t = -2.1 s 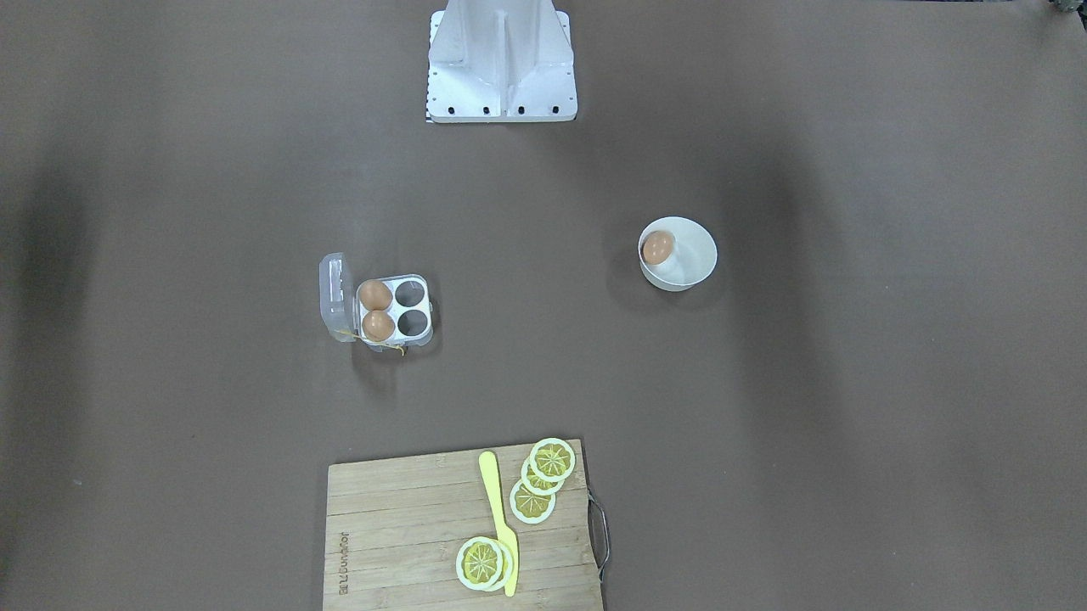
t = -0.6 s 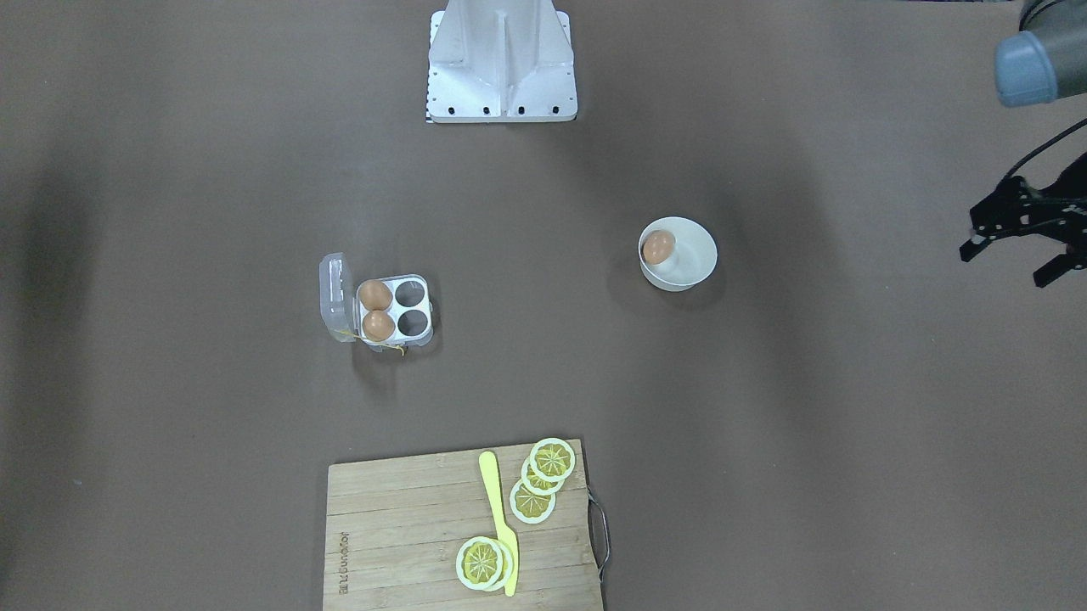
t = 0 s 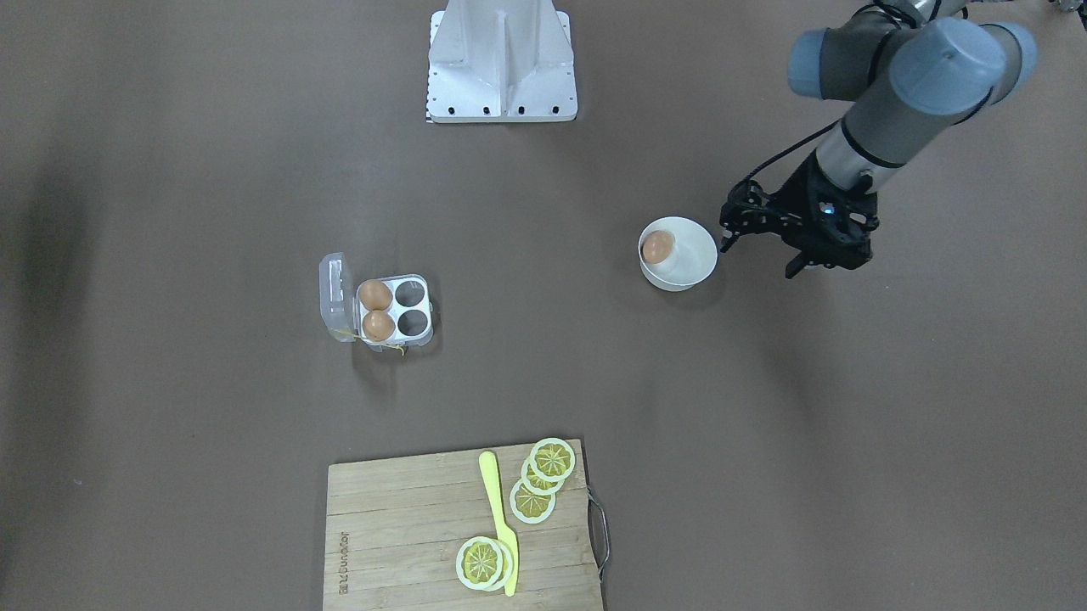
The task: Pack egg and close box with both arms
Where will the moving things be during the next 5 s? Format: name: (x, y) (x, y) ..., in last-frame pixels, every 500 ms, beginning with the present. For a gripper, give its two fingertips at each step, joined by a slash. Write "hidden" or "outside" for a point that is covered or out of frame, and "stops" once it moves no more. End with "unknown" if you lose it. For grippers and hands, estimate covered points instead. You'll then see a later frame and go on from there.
robot's left gripper: (787, 275)/(727, 250) (713, 253)/(657, 230) (707, 257)/(662, 240) (708, 261)/(664, 246) (713, 259)/(669, 244) (702, 253)/(660, 238) (697, 254)/(655, 239) (692, 252)/(651, 237) (687, 256)/(646, 241) (684, 257)/(647, 243) (674, 257)/(649, 247)

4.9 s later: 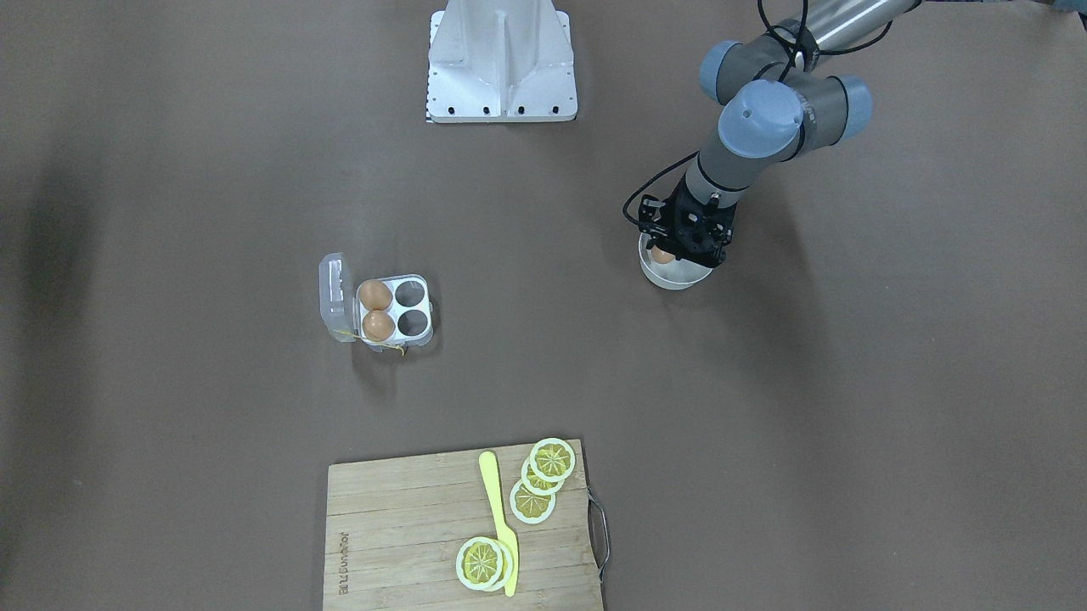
brown egg: (662, 249) (658, 249) (612, 268) (561, 290) hidden hidden hidden (394, 290) (401, 293) stops
robot's left gripper: (676, 257)/(651, 247) (670, 257)/(645, 246) (674, 264)/(647, 253) (594, 290)/(563, 275) (502, 315)/(471, 300) (445, 311)/(416, 295) (414, 293)/(387, 276) (409, 295)/(382, 280) (415, 302)/(389, 287) (426, 308)/(390, 288) (446, 318)/(392, 289)

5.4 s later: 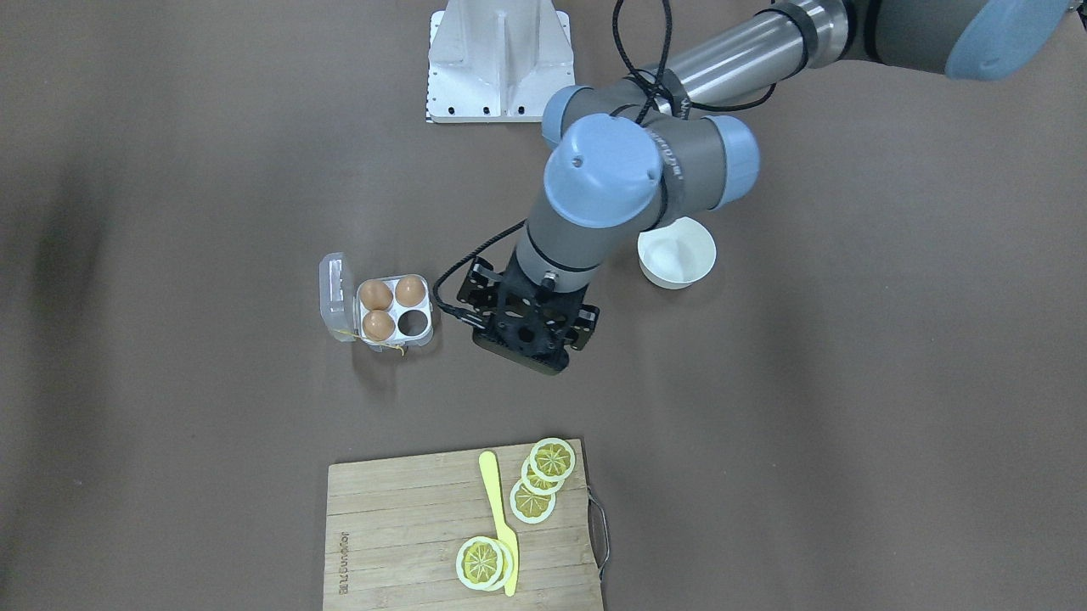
robot's left gripper: (535, 343)/(473, 316) (709, 381)/(641, 354) (835, 352)/(763, 329) (896, 323)/(819, 302) (977, 323)/(900, 304) (1052, 315)/(971, 298) outside/(1010, 293) outside/(1026, 291) stops
robot's right gripper: outside outside (18, 359)/outside (56, 357)/outside (115, 340)/(92, 351) (207, 306)/(207, 306) (248, 304)/(248, 304) (290, 316)/(290, 316) (321, 313)/(321, 313) (355, 311)/(355, 311) (377, 315)/(377, 315)

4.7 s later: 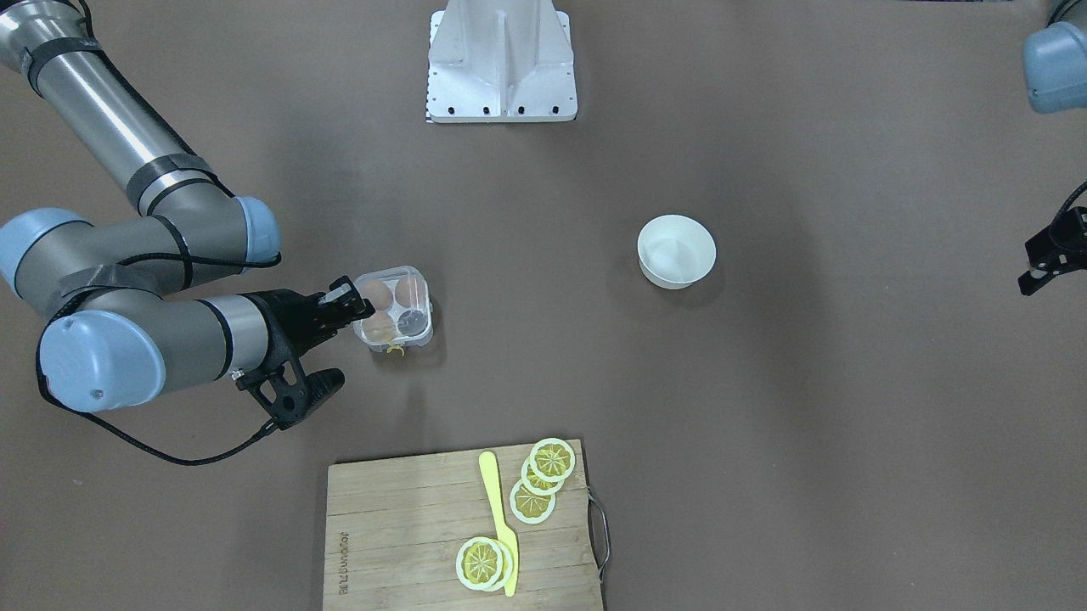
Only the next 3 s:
robot's left gripper: outside/(1026, 289) outside/(1026, 286) outside/(1029, 282) outside/(1052, 273) outside outside outside
robot's right gripper: (370, 310)/(370, 310) (356, 334)/(356, 334) (226, 383)/(203, 397) outside outside outside outside

